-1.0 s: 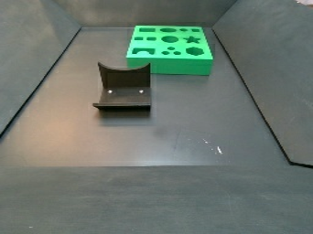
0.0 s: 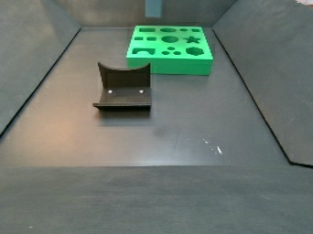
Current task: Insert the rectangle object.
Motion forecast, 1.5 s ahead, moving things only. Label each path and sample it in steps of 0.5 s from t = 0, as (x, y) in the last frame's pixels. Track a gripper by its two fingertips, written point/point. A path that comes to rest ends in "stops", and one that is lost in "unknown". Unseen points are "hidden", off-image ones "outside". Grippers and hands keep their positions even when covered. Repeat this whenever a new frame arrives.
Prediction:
blue rectangular block: (154, 2) (148, 12) (146, 16) (146, 27)
robot gripper: outside (138, 10)/(157, 10) (136, 15)/(155, 15) (136, 25)/(155, 25)

